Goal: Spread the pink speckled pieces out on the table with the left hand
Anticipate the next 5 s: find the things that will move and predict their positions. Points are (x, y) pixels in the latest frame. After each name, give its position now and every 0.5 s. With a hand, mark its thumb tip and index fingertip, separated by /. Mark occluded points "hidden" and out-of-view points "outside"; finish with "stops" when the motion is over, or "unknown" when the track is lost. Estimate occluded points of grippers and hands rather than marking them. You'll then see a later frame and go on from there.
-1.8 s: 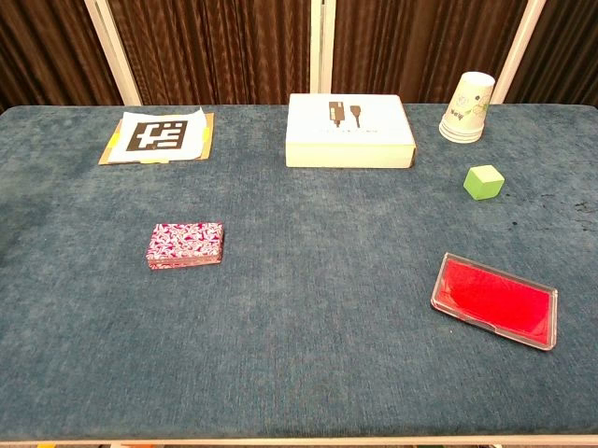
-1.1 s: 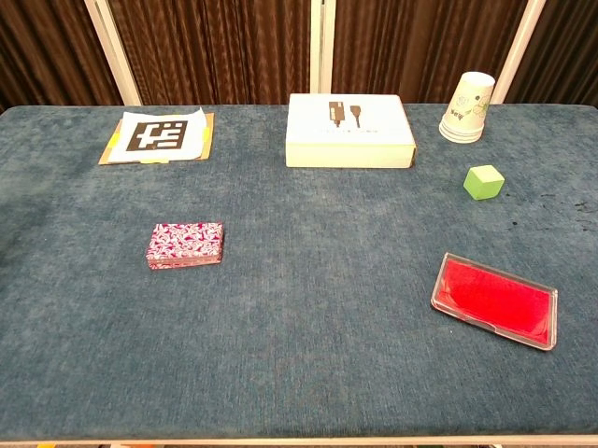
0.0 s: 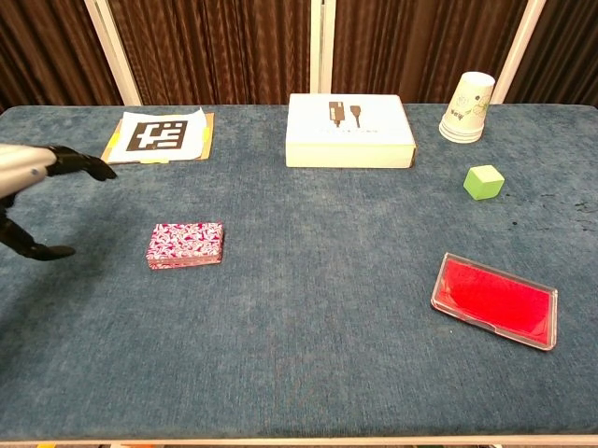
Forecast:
left robot hand: (74, 251)/(104, 179) (130, 261)/(156, 199) (149, 264)/(171, 205) (165, 265)/(184, 208) (174, 265)/(190, 214) (172, 266)/(184, 221) (174, 265)/(181, 223) (177, 264)/(182, 225) (178, 263)/(179, 225) (178, 259)/(179, 220) (177, 252)/(178, 215)

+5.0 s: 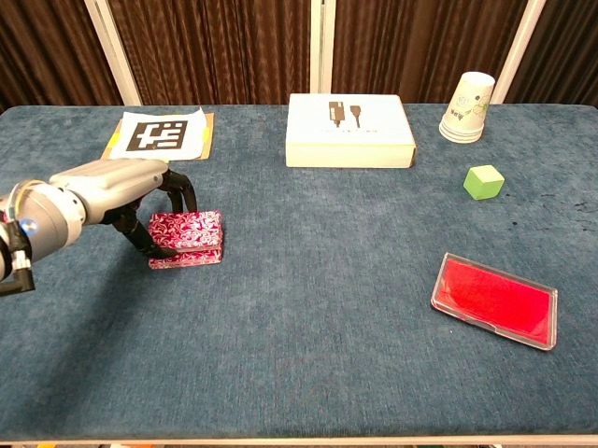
pink speckled card stack: (185, 231) (169, 207) (143, 200) (131, 196) (136, 197) stops
left robot hand: (177, 252)/(178, 215) (151, 229)/(161, 190) (133, 218)/(135, 185) (125, 211)/(125, 179) (144, 224)/(153, 188) (171, 253)/(184, 211) (175, 265)/(182, 223) (180, 268)/(183, 227) stops

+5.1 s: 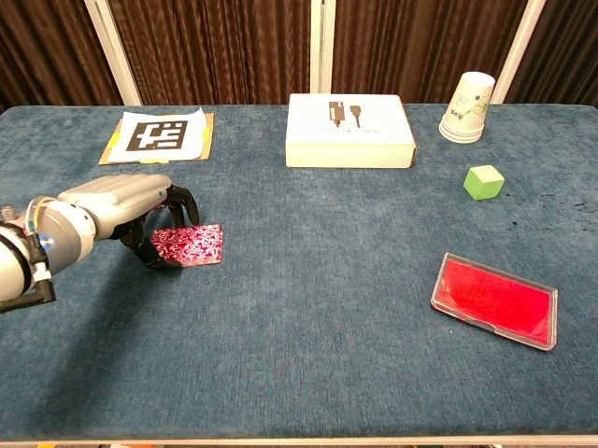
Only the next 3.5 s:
pink speckled card stack: (186, 245) (186, 244) (187, 241) (196, 220) (223, 204) (241, 202) stops
left robot hand: (181, 265)/(180, 228) (181, 262)/(180, 226) (183, 258)/(181, 224) (194, 237)/(191, 203) (221, 220)/(216, 188) (237, 212)/(236, 179) (199, 189)/(203, 149) (168, 173)/(176, 128)

